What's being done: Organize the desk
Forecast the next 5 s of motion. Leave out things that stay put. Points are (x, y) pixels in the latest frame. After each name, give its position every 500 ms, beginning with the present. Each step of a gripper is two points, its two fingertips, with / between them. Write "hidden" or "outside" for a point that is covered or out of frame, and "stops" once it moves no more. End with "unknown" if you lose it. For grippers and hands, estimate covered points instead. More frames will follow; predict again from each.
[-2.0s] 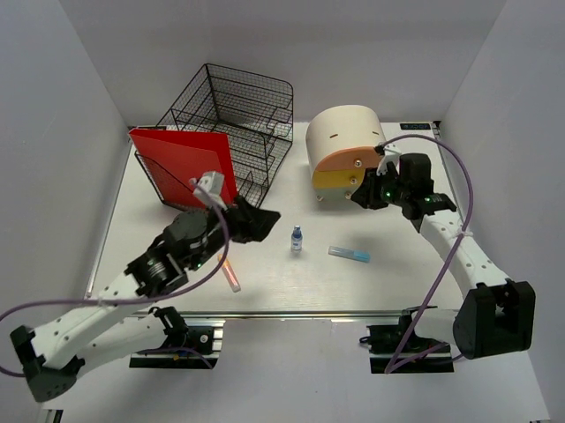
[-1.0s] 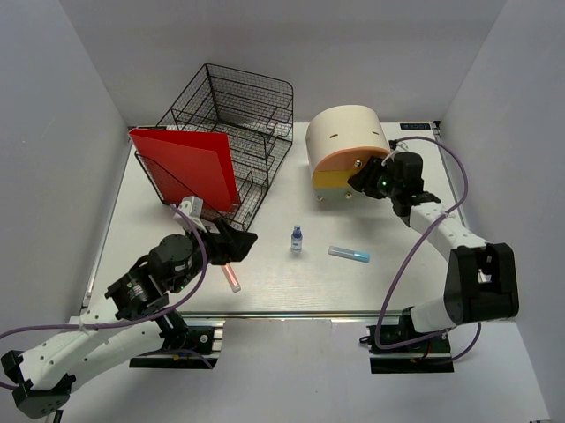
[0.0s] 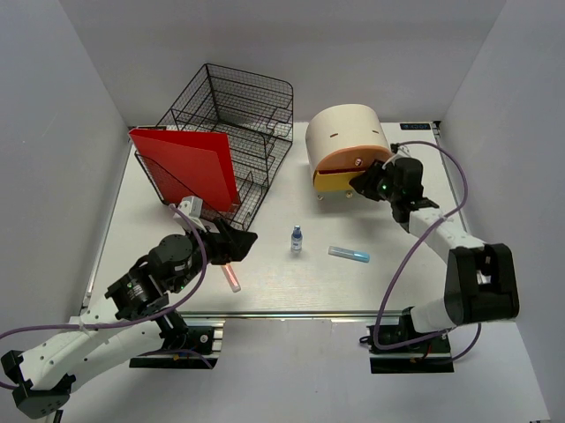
small clear bottle with blue cap: (297, 239) (297, 239) (297, 239) hidden hidden hidden hidden hidden (347, 183) (353, 177) (350, 174)
robot's left gripper: (234, 235)/(256, 234) (242, 237)/(264, 236) (259, 236)/(285, 239) (279, 230)/(308, 234) (282, 232)/(310, 239) (288, 233)/(305, 238) (293, 232)/(304, 234) (313, 200)/(324, 202) (334, 177)/(343, 175) (341, 160)/(348, 157) (337, 164)/(345, 161)
robot's right gripper: (352, 181)/(357, 183) (356, 196)/(361, 198) (347, 198)/(368, 202) (356, 213)/(365, 211) (363, 213)/(374, 208) (368, 209)/(380, 204) (370, 208)/(390, 200) (397, 190)/(397, 190) stops

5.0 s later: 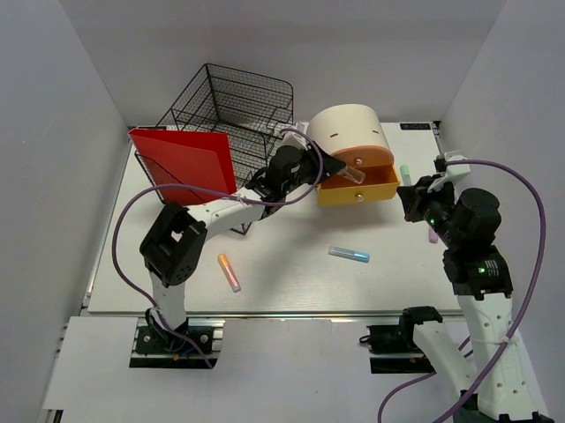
small clear bottle with blue cap: (350, 174) (328, 186) (328, 187) (331, 183) (331, 179) hidden hidden hidden hidden hidden hidden
yellow drawer: (357, 186) (357, 186) (357, 186) (357, 186) (354, 181) (352, 176) (351, 173) (351, 173) (351, 173) (351, 173) (354, 179)
robot's left gripper: (337, 166)/(344, 163) (338, 161)/(342, 160) (302, 154)/(303, 153) (247, 211)/(269, 211) (232, 238)/(252, 235) (232, 244)/(252, 241) (234, 246)/(253, 243) (235, 246)/(253, 243) (237, 246)/(256, 243) stops
robot's right gripper: (398, 187)/(398, 187) (380, 194)/(384, 191) (353, 204)/(353, 204) (351, 199)/(351, 199) (347, 185)/(347, 185) (349, 174)/(349, 174) (345, 187)/(348, 184) (353, 209)/(365, 211) (346, 201)/(352, 207) (347, 186)/(351, 193) (347, 190)/(349, 193)

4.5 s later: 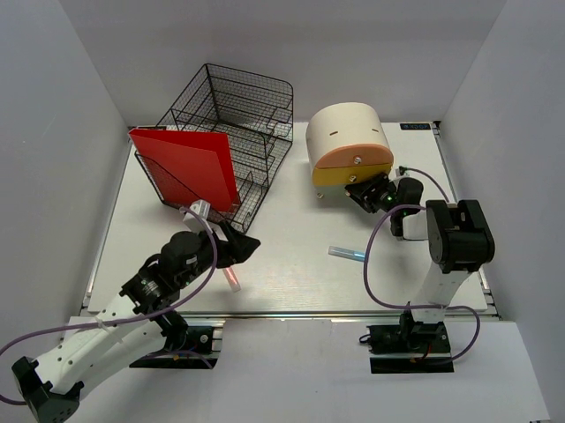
yellow drawer: (351, 173) (355, 180) (358, 187) (358, 186) (358, 187) (358, 187) (358, 187) (358, 185) (358, 180) stops
grey-green drawer: (349, 189) hidden hidden hidden (355, 204) (355, 207) (355, 207) (355, 205) (356, 202) stops
robot's left gripper: (240, 245)/(259, 241) (239, 245)/(258, 241) (228, 259)/(249, 251) (225, 259)/(247, 252) (225, 259)/(247, 251) (225, 257)/(246, 249) (225, 256)/(246, 248) (224, 254)/(245, 247) (224, 256)/(245, 248) (221, 266)/(240, 258) (214, 279)/(236, 270)
robot's right gripper: (347, 186)/(351, 193) (347, 190)/(349, 194) (353, 208)/(356, 211) (351, 206)/(353, 209) (354, 211)/(356, 214) (350, 215)/(359, 224) (359, 220)/(359, 220) (372, 190)/(372, 190) (377, 180)/(377, 180) (373, 183)/(387, 171) (380, 183)/(402, 175)

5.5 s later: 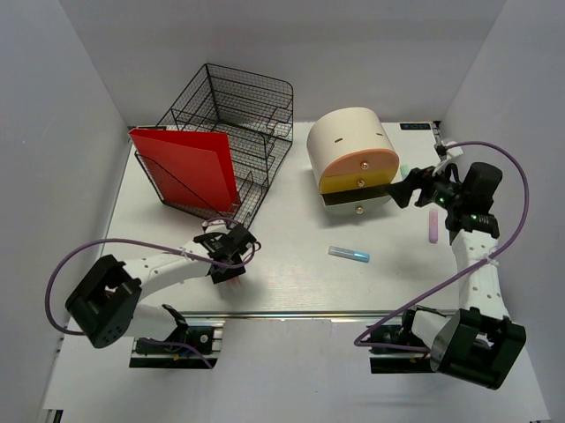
orange highlighter: (230, 272) (246, 262) (310, 229) (352, 186) hidden hidden hidden (353, 195) stops
robot's left gripper: (223, 277)/(236, 272) (245, 269)/(253, 268) (307, 228)/(311, 233) (344, 187)/(346, 194) (346, 182)/(347, 190) (346, 187)/(349, 194) (346, 183)/(351, 199) (345, 173)/(352, 186) (303, 206)/(321, 217) (266, 241)/(284, 242) (259, 252)/(276, 251)
robot's right gripper: (386, 186)/(407, 178) (395, 186)/(408, 180) (396, 193)/(396, 193) (405, 189)/(405, 189) (409, 189)/(409, 189) (410, 189)/(410, 189) (411, 190)/(411, 190) (415, 196)/(426, 191) (422, 210)/(447, 210) (436, 219)/(441, 219) (428, 222)/(441, 222)

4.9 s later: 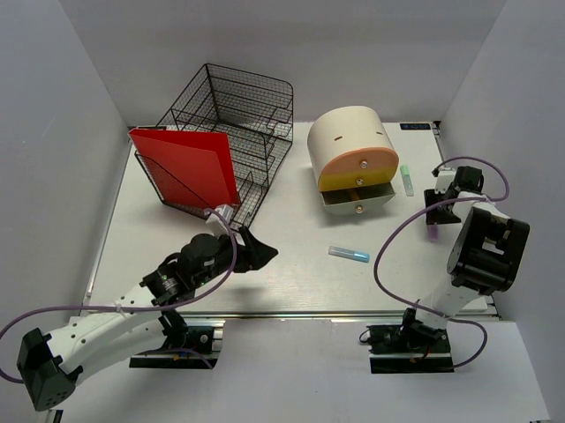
pink highlighter: (433, 226) (433, 226) (408, 203) (366, 197) hidden hidden hidden hidden (350, 193) stops
robot's left gripper: (259, 252)/(276, 250) (262, 257)/(278, 255) (263, 265)/(280, 263) (265, 263)/(282, 261) (266, 264)/(283, 262) (267, 265)/(283, 262) (270, 266)/(286, 263) (302, 254)/(305, 255) (324, 248)/(330, 263) (359, 242)/(357, 259) (357, 250)/(353, 265)
robot's right gripper: (428, 222)/(442, 221) (429, 220)/(435, 220) (405, 205)/(408, 198) (368, 197)/(368, 189) (350, 195)/(350, 187) (345, 193)/(345, 185) (347, 194)/(346, 183) (347, 180)/(347, 180) (395, 177)/(407, 172) (405, 186)/(417, 181) (410, 187)/(422, 182)

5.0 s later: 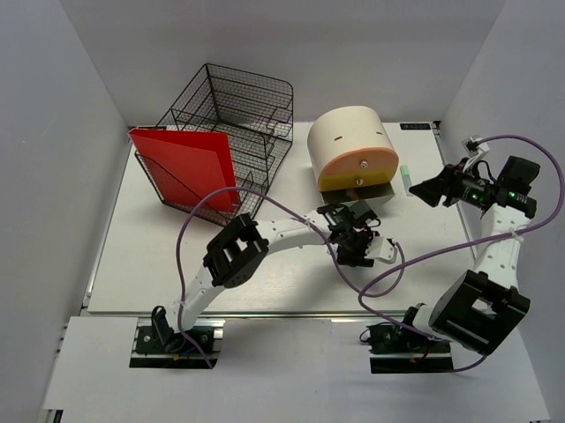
robot's left gripper: (358, 250)/(354, 265) (353, 251)/(351, 263) (349, 257)/(347, 263) (350, 220)/(351, 227) (364, 181)/(366, 188) (350, 188)/(352, 195) (351, 178)/(356, 195) (350, 182)/(350, 182) (282, 193)/(309, 210) (258, 203)/(286, 217) (256, 206)/(284, 220)
robot's right gripper: (410, 187)/(422, 182) (413, 189)/(424, 183) (416, 190)/(425, 185) (424, 189)/(424, 189) (424, 190)/(424, 190) (424, 190)/(424, 190) (424, 191)/(424, 191) (418, 201)/(439, 190) (426, 187)/(436, 184) (404, 173)/(420, 170) (401, 179)/(416, 176)

